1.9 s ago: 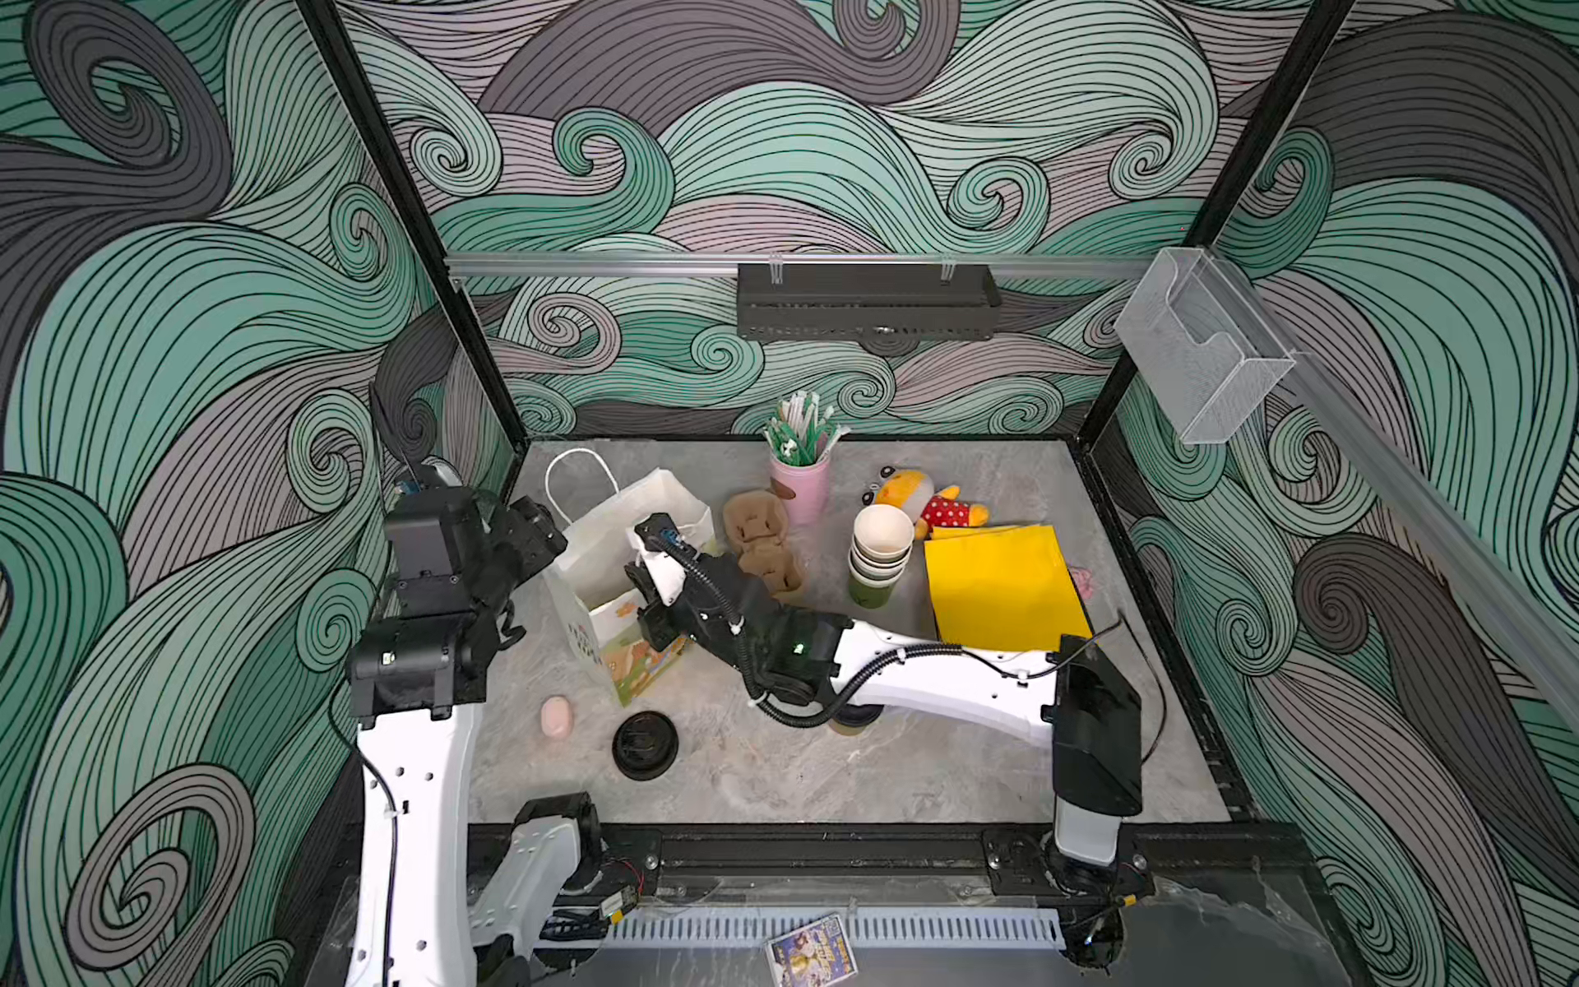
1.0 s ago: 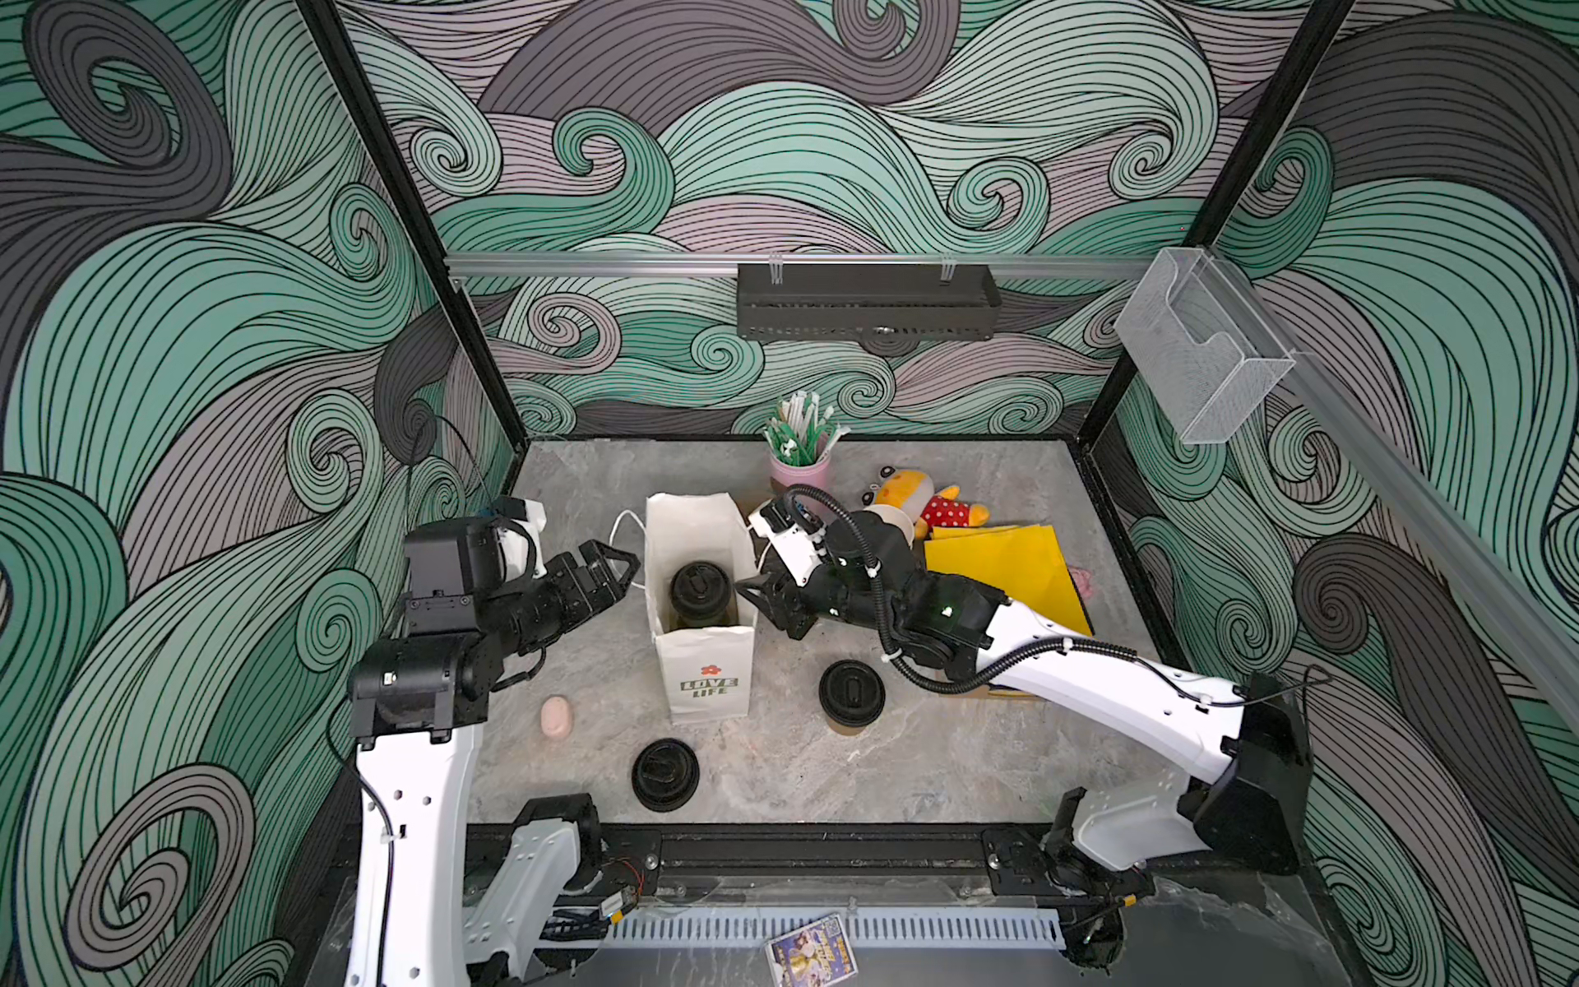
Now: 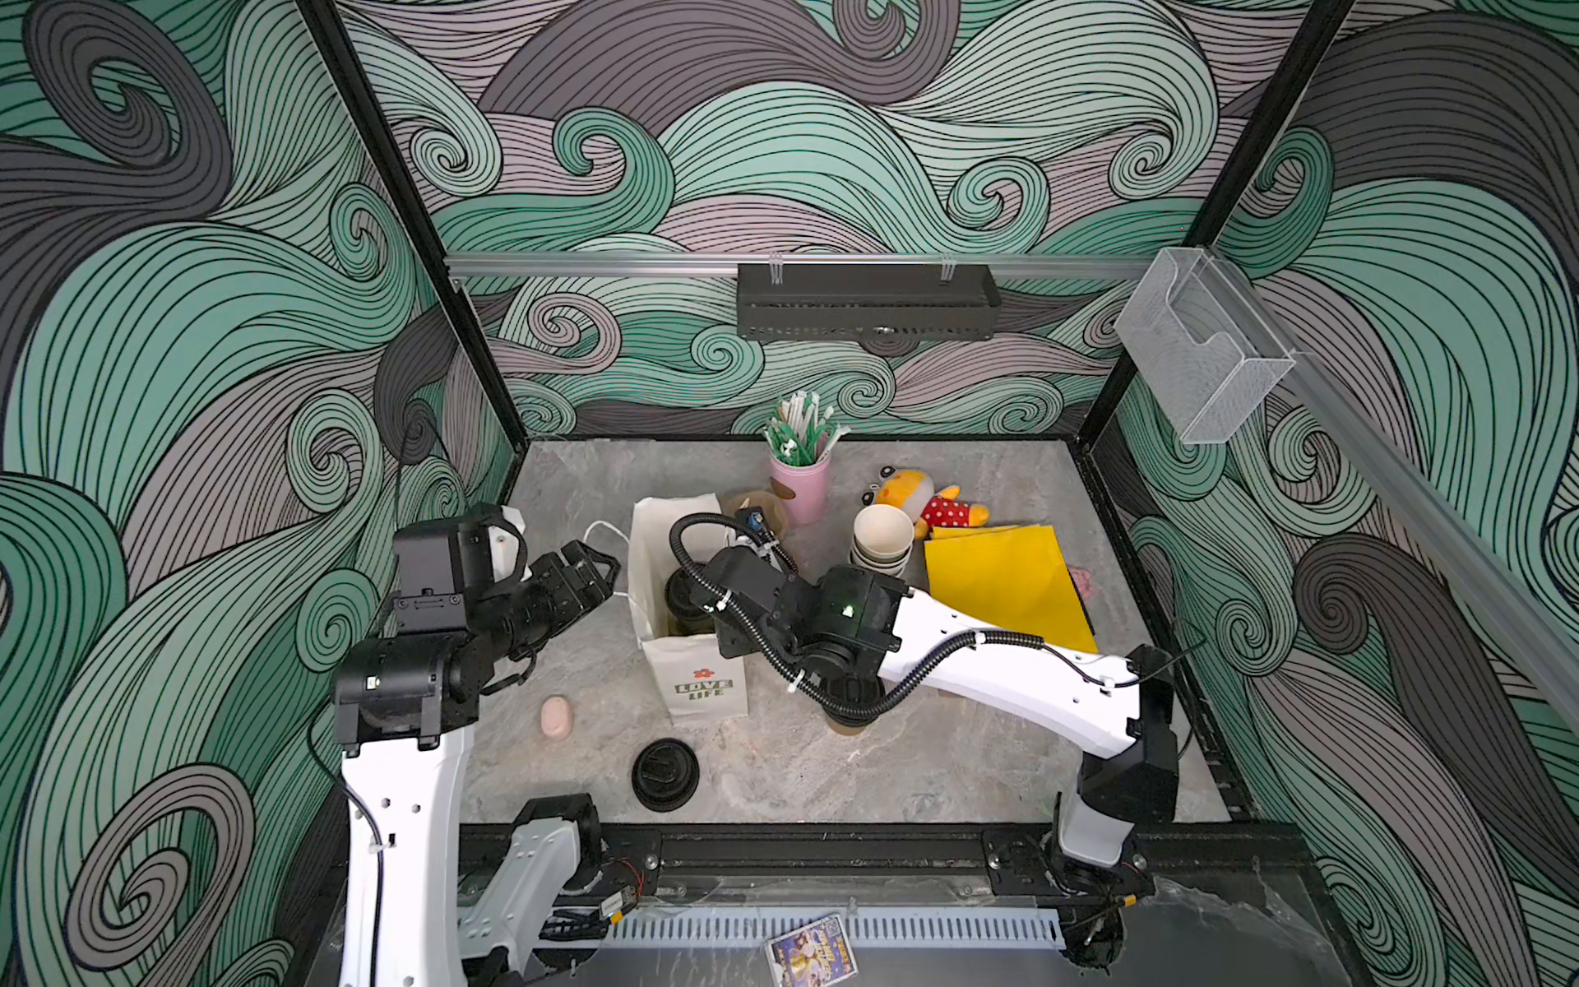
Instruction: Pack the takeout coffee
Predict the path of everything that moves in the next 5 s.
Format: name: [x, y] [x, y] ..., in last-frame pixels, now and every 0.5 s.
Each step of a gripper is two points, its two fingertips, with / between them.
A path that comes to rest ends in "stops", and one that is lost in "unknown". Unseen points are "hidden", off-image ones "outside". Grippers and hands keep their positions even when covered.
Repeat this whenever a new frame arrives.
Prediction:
white paper bag: [691, 607] [695, 607] [711, 615] [728, 624] stops
robot's left gripper: [569, 595]/[615, 561] [565, 596]/[612, 562] [590, 594]/[634, 560] [610, 597]/[649, 563] stops
robot's right gripper: [728, 606]/[749, 602] [745, 592]/[746, 591] [772, 593]/[773, 593] [786, 595]/[790, 593] [817, 611]/[859, 595] [859, 703]/[912, 697] [830, 700]/[891, 698] [827, 701]/[883, 697] stops

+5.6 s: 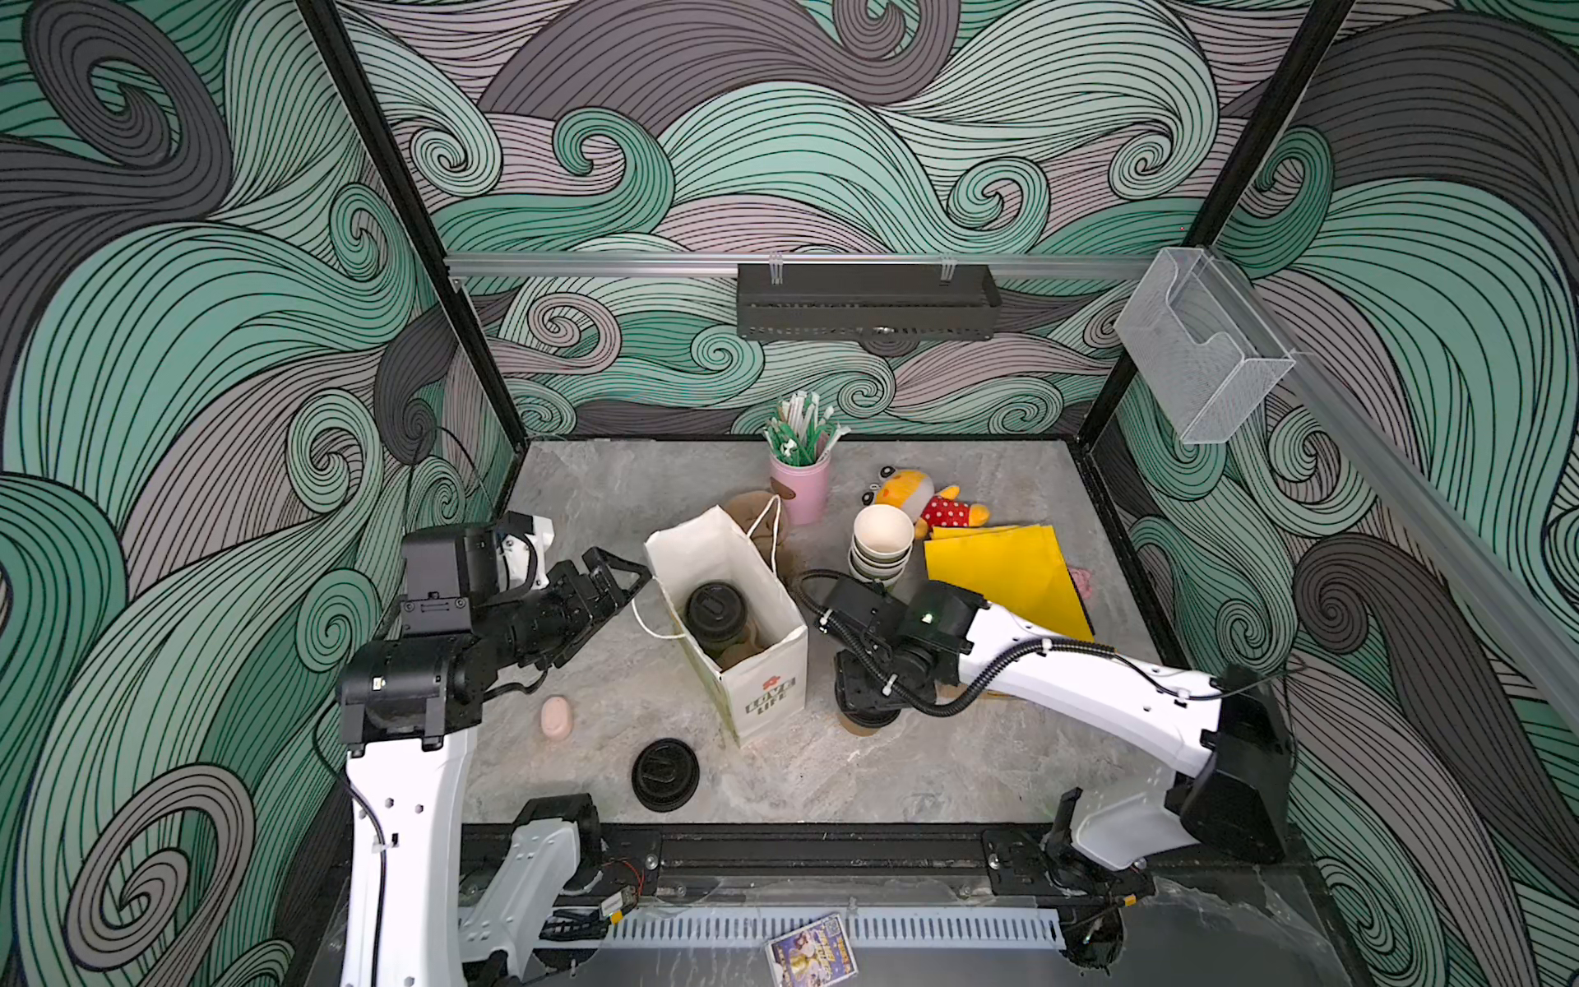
brown coffee cup with black lid: [866, 696] [923, 698] [903, 679] [826, 641] [762, 609] [739, 607] [730, 619] [732, 623] [733, 627] [739, 631] [747, 639]
robot's left gripper: [607, 607]/[647, 572] [610, 606]/[651, 572] [626, 615]/[669, 586] [640, 616]/[663, 599] [650, 614]/[656, 610] [656, 614]/[656, 614] [659, 618]/[659, 618] [661, 617]/[661, 617] [661, 616]/[661, 616] [676, 629]/[676, 629] [684, 645]/[684, 645]
robot's right gripper: [847, 696]/[894, 692] [909, 702]/[958, 697] [897, 686]/[945, 670] [832, 648]/[877, 626] [744, 607]/[790, 584] [733, 605]/[779, 583] [718, 620]/[762, 597] [723, 630]/[766, 609] [722, 636]/[765, 614] [721, 633]/[766, 612] [736, 649]/[782, 627]

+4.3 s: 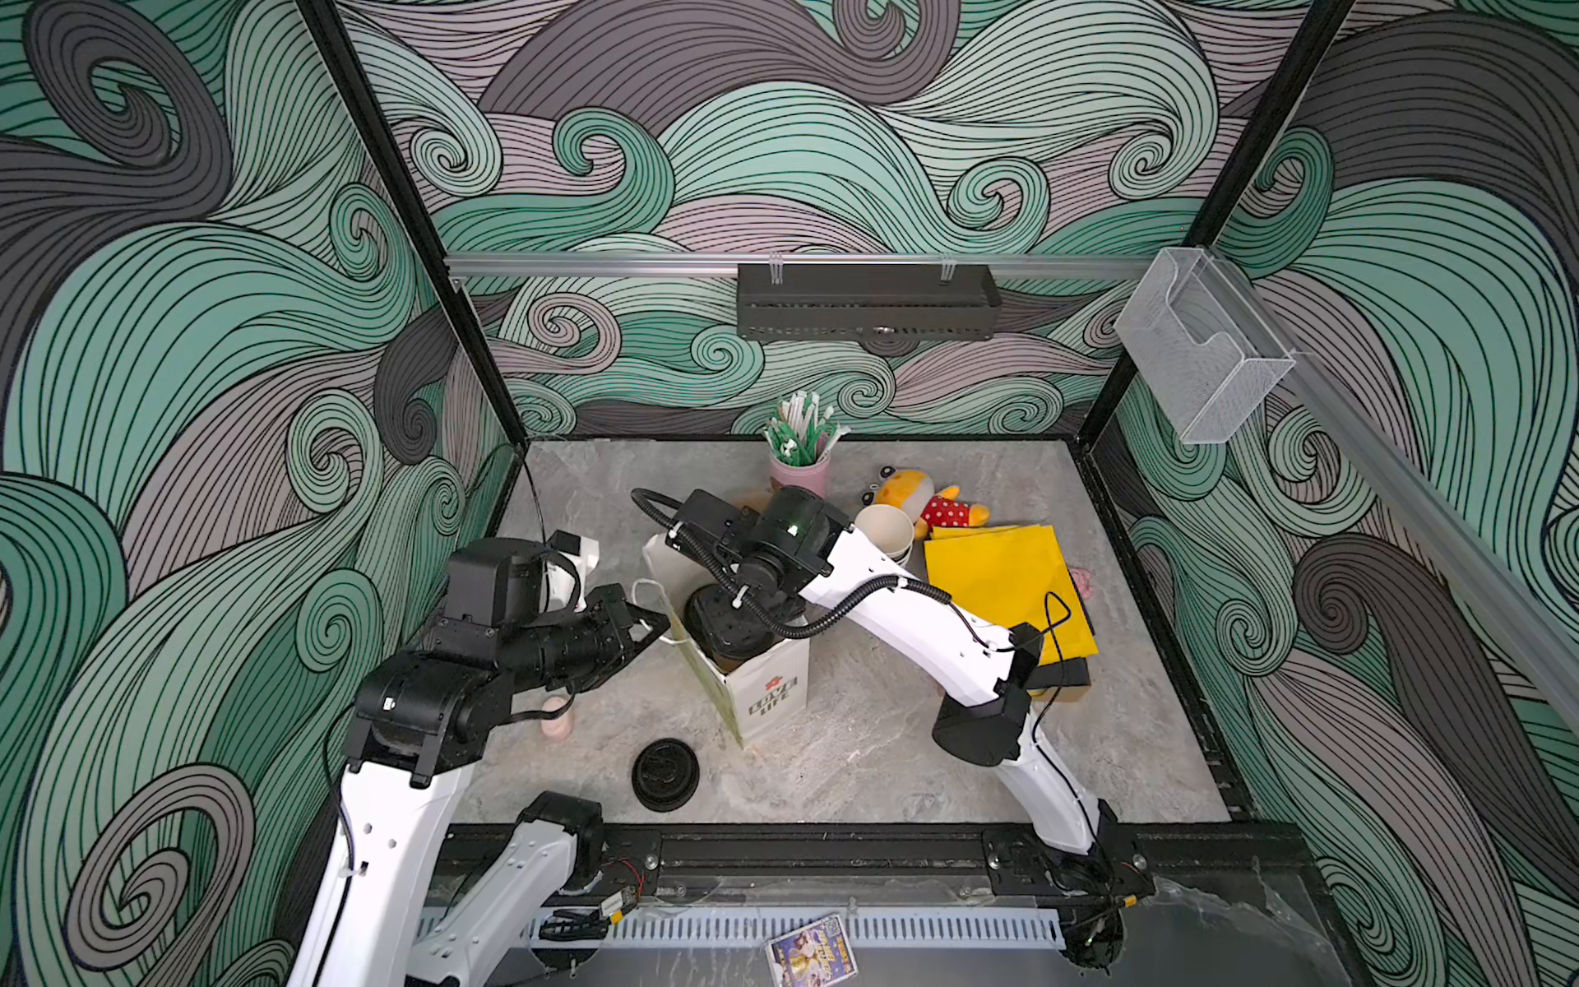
robot's right gripper: [720, 635]/[763, 614] [731, 641]/[777, 619] [733, 651]/[779, 629] [729, 660]/[772, 636] [730, 659]/[772, 633] [729, 668]/[766, 637] stops

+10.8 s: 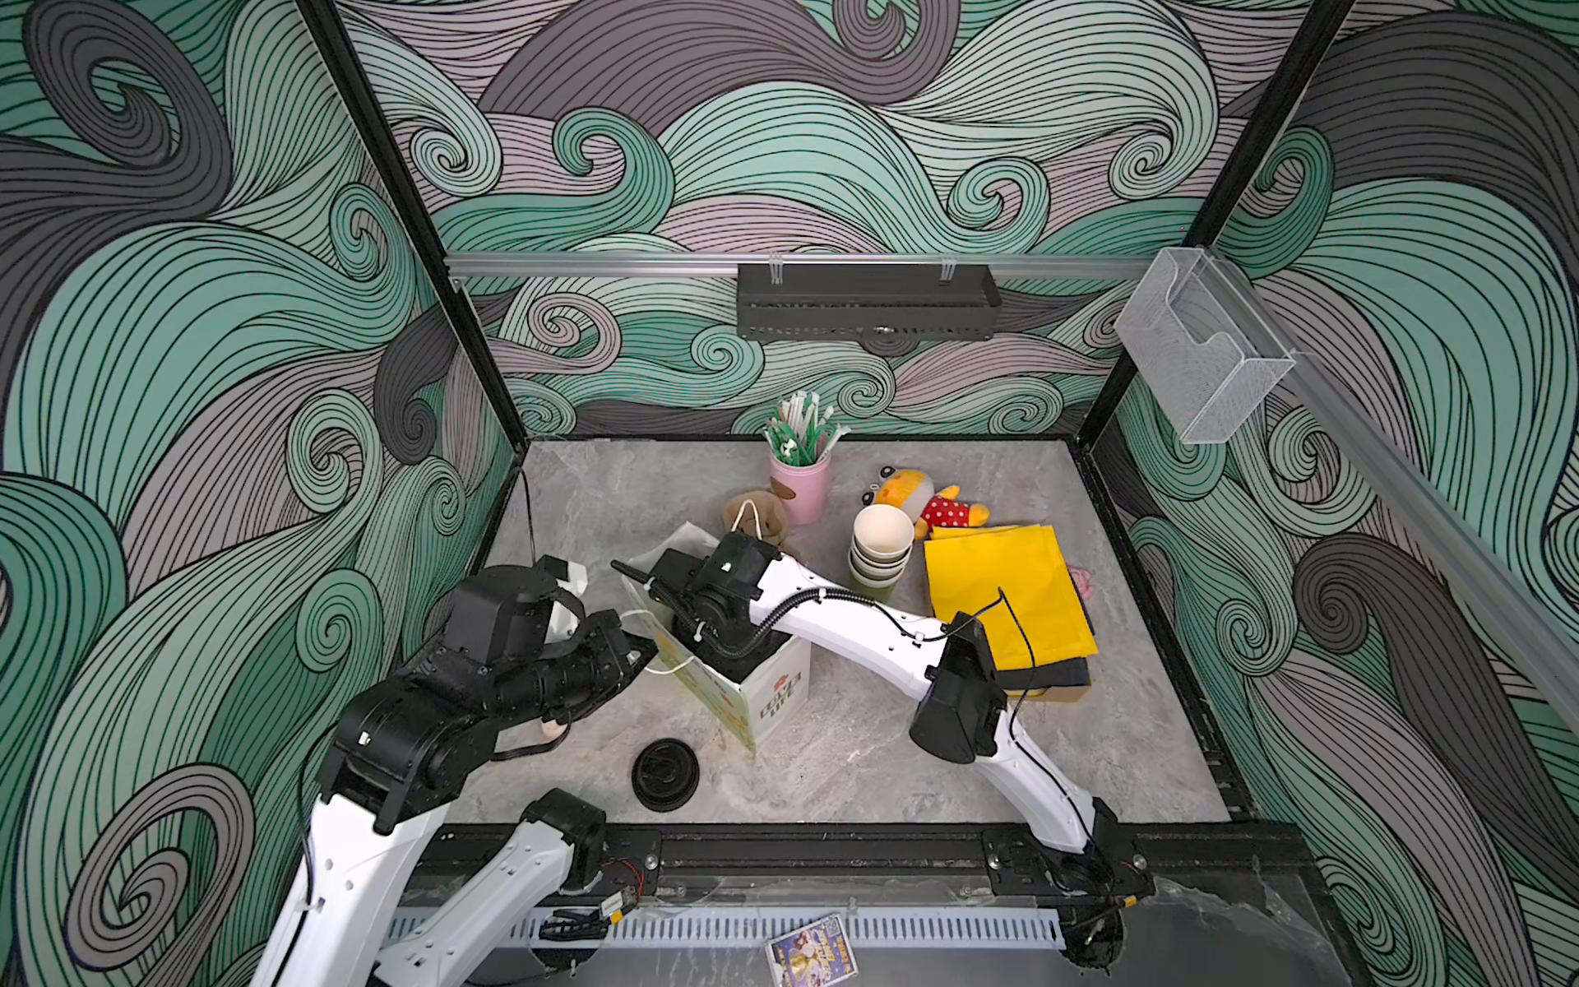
robot's left gripper: [656, 642]/[656, 642] [656, 642]/[656, 642] [656, 642]/[656, 642] [656, 642]/[656, 642] [656, 642]/[656, 642] [656, 642]/[656, 642] [656, 642]/[656, 642] [658, 644]/[658, 644] [658, 646]/[658, 646] [653, 648]/[659, 644] [588, 639]/[634, 610]
robot's right gripper: [734, 687]/[765, 656] [732, 687]/[763, 656] [733, 688]/[763, 658] [731, 685]/[762, 655] [733, 688]/[767, 653] [730, 689]/[774, 644] [729, 688]/[777, 639] [722, 677]/[771, 629] [720, 661]/[768, 619] [706, 645]/[748, 604] [764, 615]/[808, 569]

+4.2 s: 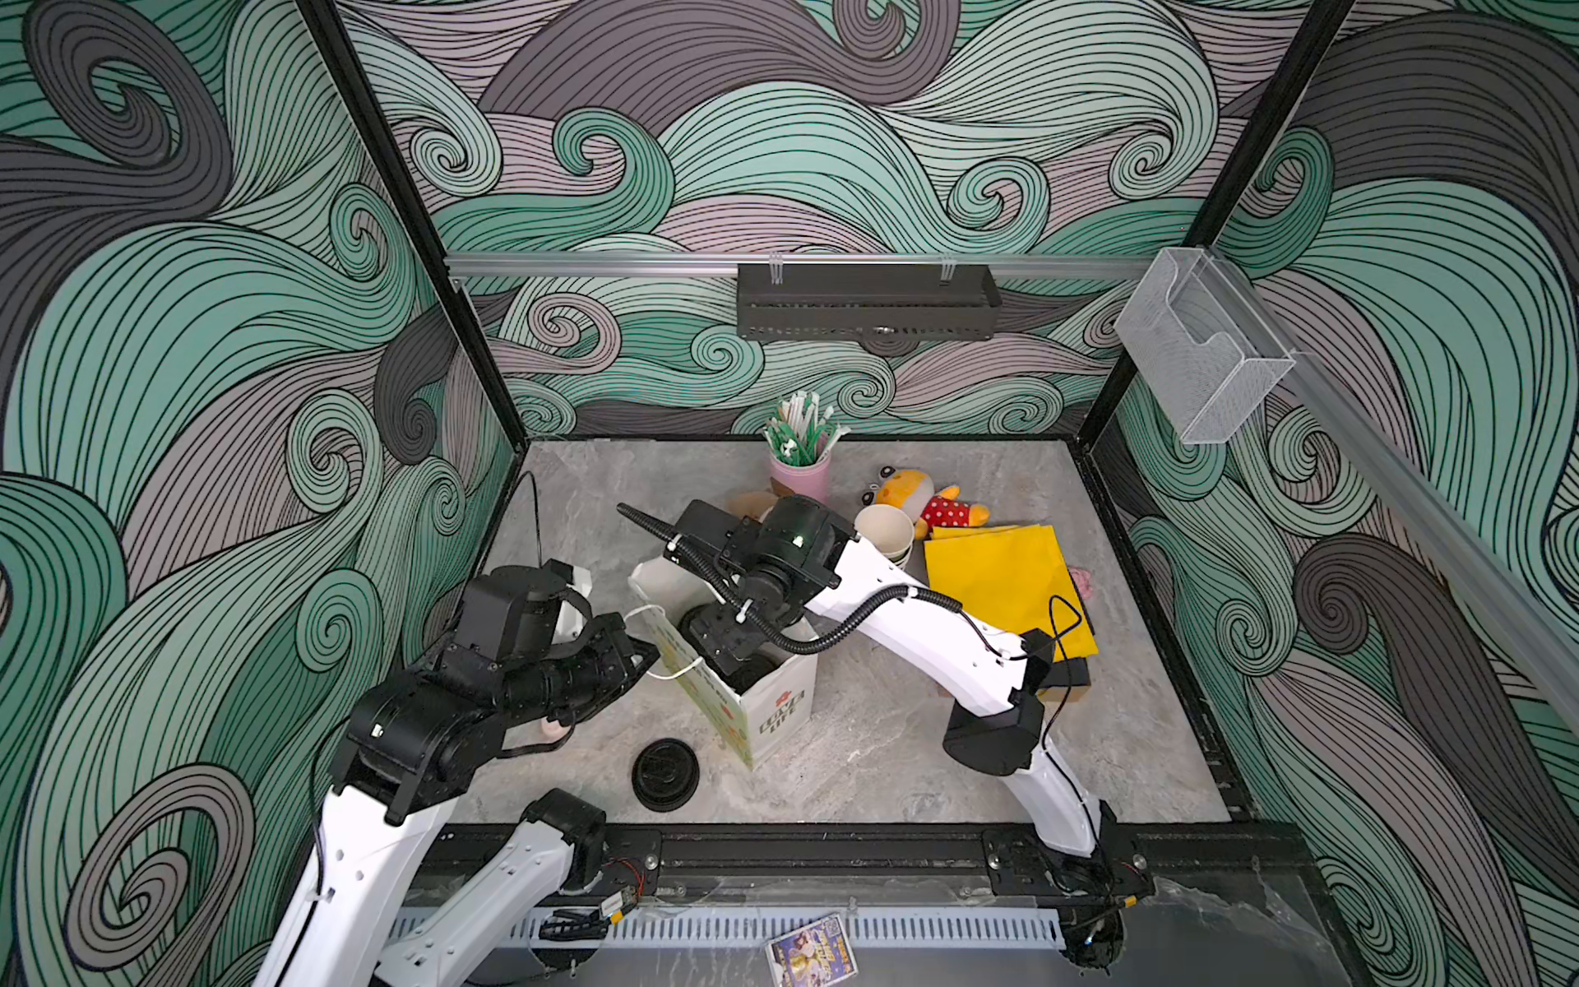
robot's left gripper: [658, 646]/[658, 646] [640, 656]/[665, 638] [563, 606]/[614, 577] [609, 487]/[655, 463] [603, 455]/[648, 428] [605, 444]/[649, 416] stops
robot's right gripper: [719, 652]/[766, 613] [700, 652]/[741, 602] [851, 541]/[894, 523] [858, 467]/[887, 473] [841, 425]/[861, 433] [789, 416]/[812, 406] [780, 442]/[798, 427] [779, 436]/[789, 428] [780, 428]/[780, 428] [781, 415]/[781, 415] [790, 374]/[791, 374]

